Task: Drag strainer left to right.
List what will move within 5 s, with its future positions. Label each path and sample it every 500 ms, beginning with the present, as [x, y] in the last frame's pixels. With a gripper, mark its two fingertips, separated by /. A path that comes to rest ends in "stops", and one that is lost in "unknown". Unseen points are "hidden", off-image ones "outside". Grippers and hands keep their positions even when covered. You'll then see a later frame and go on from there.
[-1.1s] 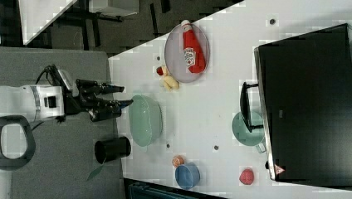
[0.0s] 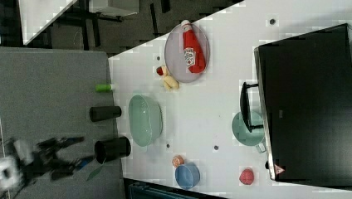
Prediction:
green oval strainer: [145, 120] [146, 121] [146, 121] [146, 121] [150, 122] [154, 123] [162, 123] [171, 120] [180, 117] [193, 115] [201, 115]
black robot gripper: [84, 139]/[94, 158] [106, 132]/[114, 151] [129, 125]/[133, 145] [151, 118]/[153, 138] [155, 117]/[157, 138] [159, 115]/[162, 137] [166, 113]/[170, 136] [176, 107]/[179, 132] [189, 104]/[191, 129] [206, 103]/[207, 128] [212, 103]/[213, 128]

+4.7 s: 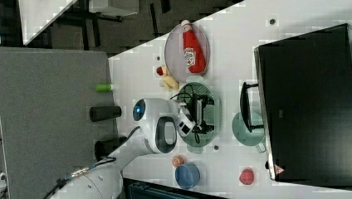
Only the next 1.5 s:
green oval strainer: [198, 115] [203, 115] [208, 116] [212, 116]
black robot gripper: [214, 102]/[215, 128] [211, 104]/[212, 128] [207, 106]/[210, 129] [204, 108]/[208, 130]

